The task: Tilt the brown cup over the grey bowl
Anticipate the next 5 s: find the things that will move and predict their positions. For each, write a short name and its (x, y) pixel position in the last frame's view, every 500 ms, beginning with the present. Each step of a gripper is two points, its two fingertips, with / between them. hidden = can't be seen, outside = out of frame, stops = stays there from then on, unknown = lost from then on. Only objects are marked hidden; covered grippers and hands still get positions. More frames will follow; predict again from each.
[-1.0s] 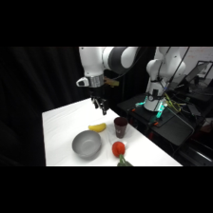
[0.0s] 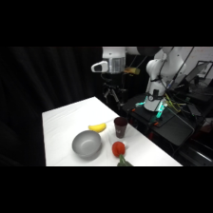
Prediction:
brown cup: (120, 127) (120, 127) (120, 127) (120, 128) (119, 128) (118, 126) (112, 114) (103, 111) (97, 119) (97, 117) (100, 108)
gripper: (108, 102)/(119, 108) (119, 109)/(132, 115) (120, 116)/(132, 121) (122, 123)/(133, 128) (125, 130)/(131, 133) (123, 130)/(124, 130) (118, 115)/(119, 116) (109, 109)/(110, 109) (100, 115)/(101, 115) (99, 113)/(99, 113) (102, 98)/(103, 97)

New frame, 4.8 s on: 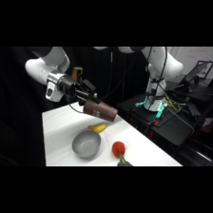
brown cup: (100, 110) (100, 104) (91, 106) (83, 105) (81, 101) (88, 104) (94, 108) (98, 111) (97, 113) (97, 115) (97, 115)
gripper: (101, 105)/(102, 103) (101, 97)/(101, 95) (93, 102)/(94, 100) (87, 101)/(88, 101) (83, 98)/(84, 98) (90, 106)/(90, 106) (103, 110)/(103, 110) (99, 111)/(99, 112) (99, 115)/(99, 115) (97, 114)/(97, 116) (94, 107)/(96, 113)

